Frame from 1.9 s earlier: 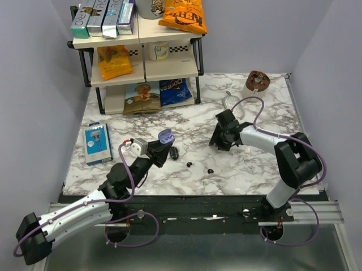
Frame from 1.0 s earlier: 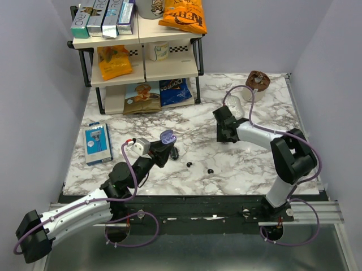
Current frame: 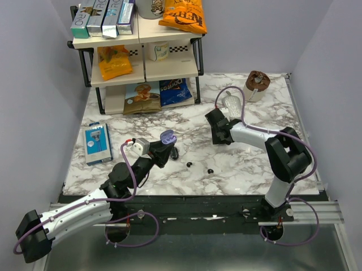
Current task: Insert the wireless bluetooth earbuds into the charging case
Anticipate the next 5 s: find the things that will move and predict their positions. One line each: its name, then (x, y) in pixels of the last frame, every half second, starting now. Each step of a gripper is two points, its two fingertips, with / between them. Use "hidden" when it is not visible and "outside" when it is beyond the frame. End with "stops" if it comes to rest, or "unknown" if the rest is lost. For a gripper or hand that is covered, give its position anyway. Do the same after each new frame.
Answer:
robot's right gripper: (219, 141)/(228, 140) (217, 141)/(222, 140) (206, 144)/(217, 140) (205, 144)/(212, 141) (206, 149)/(213, 146) (207, 149)/(213, 146) (207, 148)/(213, 145) (207, 146)/(212, 144) (207, 144)/(211, 142) (207, 143)/(210, 141) (205, 141)/(213, 138)

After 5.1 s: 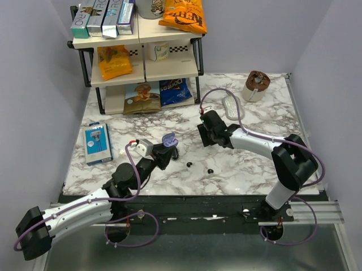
purple earbud: hidden (213, 142) (213, 142) hidden hidden hidden hidden hidden hidden (203, 146) (204, 146)
robot's right gripper: (205, 141)/(214, 137) (217, 143)/(223, 142) (216, 144)/(221, 144) (209, 141)/(214, 140) (208, 140)/(214, 139) (206, 141)/(213, 140) (206, 142)/(212, 141) (210, 141)/(210, 141) (203, 141)/(203, 141) (199, 144)/(204, 146) (201, 142)/(208, 142)

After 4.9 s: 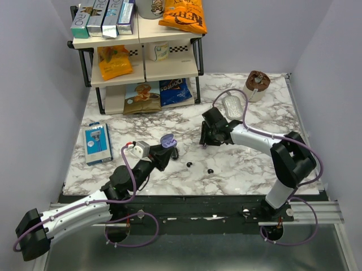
purple earbud: (204, 146) hidden hidden hidden hidden hidden hidden (212, 148) (212, 148) hidden hidden
robot's right gripper: (201, 143)/(208, 144) (205, 149)/(210, 146) (200, 149)/(205, 146) (199, 149)/(204, 146) (201, 147)/(203, 146) (198, 141)/(199, 141) (208, 146)/(209, 146) (205, 142)/(213, 146) (207, 142)/(216, 140) (204, 149)/(209, 144) (204, 151)/(210, 145)

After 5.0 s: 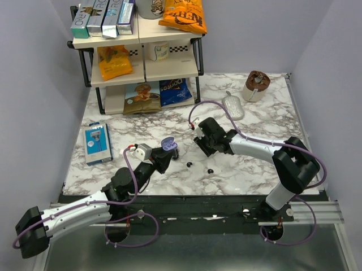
robot's right gripper: (205, 151)/(210, 145) (206, 151)/(211, 146) (208, 150)/(212, 147) (206, 151)/(214, 144) (207, 149)/(212, 146) (207, 156)/(215, 153) (212, 153)/(219, 151) (209, 155)/(217, 153) (212, 149)/(220, 148) (215, 150)/(222, 150) (214, 152)/(221, 151)

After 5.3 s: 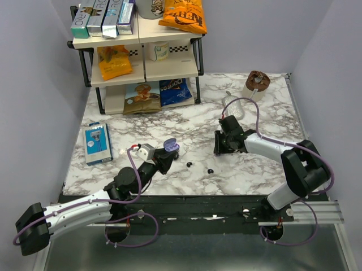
robot's right gripper: (214, 152)/(220, 152) (215, 146)/(224, 146) (219, 154)/(226, 155) (218, 153)/(224, 154) (218, 152)/(221, 152) (220, 152)/(220, 152) (223, 147)/(223, 147) (219, 149)/(223, 150) (218, 151)/(222, 152) (219, 149)/(222, 150) (221, 148)/(221, 148)

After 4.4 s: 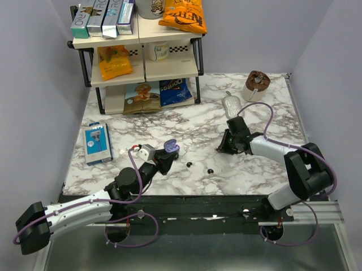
purple earbud: (218, 150) (218, 148) (218, 146) (218, 146) (218, 145) (217, 143) (217, 141) (217, 141) (217, 140) (218, 138) (219, 136)
robot's right gripper: (219, 149)/(222, 150) (221, 148)/(221, 148) (224, 149)/(224, 149) (219, 147)/(223, 149) (218, 147)/(220, 148) (219, 146)/(219, 146) (228, 147)/(228, 147) (220, 145)/(224, 147) (217, 142)/(221, 146) (217, 139)/(220, 142) (223, 140)/(224, 141)

